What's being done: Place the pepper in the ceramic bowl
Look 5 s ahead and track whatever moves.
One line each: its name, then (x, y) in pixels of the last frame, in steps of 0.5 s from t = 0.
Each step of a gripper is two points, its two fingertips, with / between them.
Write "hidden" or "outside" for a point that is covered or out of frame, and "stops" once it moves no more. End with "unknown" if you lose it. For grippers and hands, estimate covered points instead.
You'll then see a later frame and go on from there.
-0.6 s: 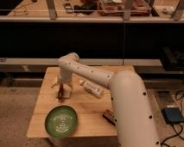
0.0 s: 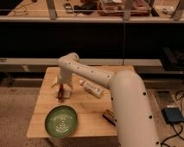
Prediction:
dark red pepper: (61, 92) (61, 92) (61, 92) (61, 92) (61, 92) (59, 92) (57, 93) (57, 93) (57, 93) (57, 104) (59, 115)
small white block: (63, 94) (63, 94) (63, 94) (63, 94) (63, 94) (62, 94) (59, 94) stops
robot's right gripper: (70, 88)/(52, 87) (70, 88)/(52, 87) (70, 88)/(52, 87) (70, 88)/(52, 87) (67, 89)/(49, 90) (66, 90)/(50, 90) (63, 90)/(54, 90) (64, 89)/(55, 89) (64, 88)/(54, 87) (62, 98)/(52, 99) (63, 111)/(53, 113)

